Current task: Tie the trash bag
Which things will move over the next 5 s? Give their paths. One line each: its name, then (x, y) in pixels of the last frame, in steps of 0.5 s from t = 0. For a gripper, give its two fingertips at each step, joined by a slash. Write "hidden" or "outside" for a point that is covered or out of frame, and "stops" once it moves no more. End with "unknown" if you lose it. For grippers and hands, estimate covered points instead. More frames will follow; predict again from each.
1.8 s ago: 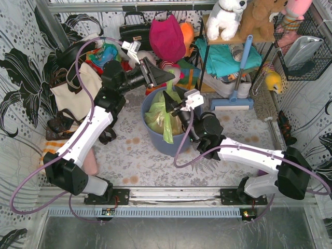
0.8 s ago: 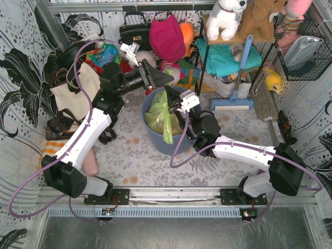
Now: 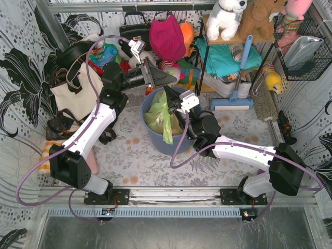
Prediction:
robot's left gripper: (175, 77)/(176, 77) (176, 72)/(175, 72) (173, 74)/(173, 74) (168, 81)/(168, 81) (167, 86)/(167, 86) stops
robot's right gripper: (165, 85)/(165, 85) (167, 89)/(167, 89) (170, 100)/(179, 96) (165, 125)/(171, 125) (167, 129)/(172, 129) (174, 132)/(179, 132) (171, 133)/(174, 133) (173, 130)/(176, 130) (172, 129)/(176, 129) (167, 131)/(171, 130) (164, 130)/(170, 130)

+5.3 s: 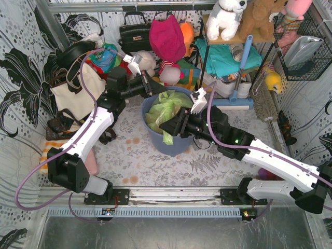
green trash bag: (169, 113) (169, 113) (169, 113) (169, 113) (169, 113) (168, 114) (167, 115) (165, 118) stops
blue plastic bin: (171, 120) (171, 120) (171, 120) (171, 120) (171, 120) (171, 119) (171, 119) (166, 124) (164, 127) (164, 125) (164, 123)
robot's left gripper: (166, 88)/(167, 87) (166, 88)/(167, 88) (166, 88)/(167, 88) (166, 88)/(167, 88) (166, 88)/(167, 87) (166, 82)/(167, 82) (169, 77)/(169, 77) (171, 65)/(171, 65) (167, 74)/(167, 74) (166, 69)/(166, 69) (165, 78)/(165, 78)
robot's right gripper: (160, 126)/(166, 126) (155, 133)/(159, 132) (152, 140)/(155, 140) (152, 139)/(153, 138) (152, 132)/(153, 131) (152, 140)/(152, 140) (155, 151)/(155, 151) (161, 135)/(161, 135) (162, 155)/(162, 155) (162, 149)/(162, 149) (165, 158)/(165, 158)

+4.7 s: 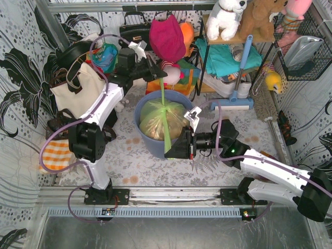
green trash bag: (163, 119) (163, 119) (164, 117) (162, 114) (159, 112) (162, 109) (168, 106) (176, 100) stops
blue plastic bin: (164, 123) (164, 123) (164, 120) (163, 119) (161, 118) (163, 115) (169, 107) (177, 107) stops
robot's left gripper: (164, 72)/(164, 72) (164, 71)/(164, 71) (165, 72)/(165, 72) (162, 71)/(162, 71) (159, 50)/(159, 50) (173, 54)/(173, 54) (176, 51)/(177, 53) (166, 56)/(172, 58) (121, 68)/(137, 65) (97, 120)/(113, 111) (98, 124)/(114, 118)
robot's right gripper: (164, 157)/(164, 157) (163, 152)/(163, 152) (163, 155)/(163, 155) (160, 150)/(160, 150) (155, 118)/(155, 118) (148, 83)/(148, 83) (154, 70)/(154, 69) (179, 74)/(181, 72) (225, 70)/(235, 70) (244, 114)/(262, 120) (244, 125)/(261, 132)

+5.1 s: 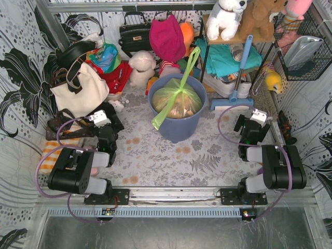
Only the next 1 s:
robot's left gripper: (99, 123)/(115, 117) (104, 118)/(121, 115) (104, 118)/(121, 115)
robot's right gripper: (243, 123)/(259, 129) (234, 118)/(251, 120) (233, 119)/(250, 121)

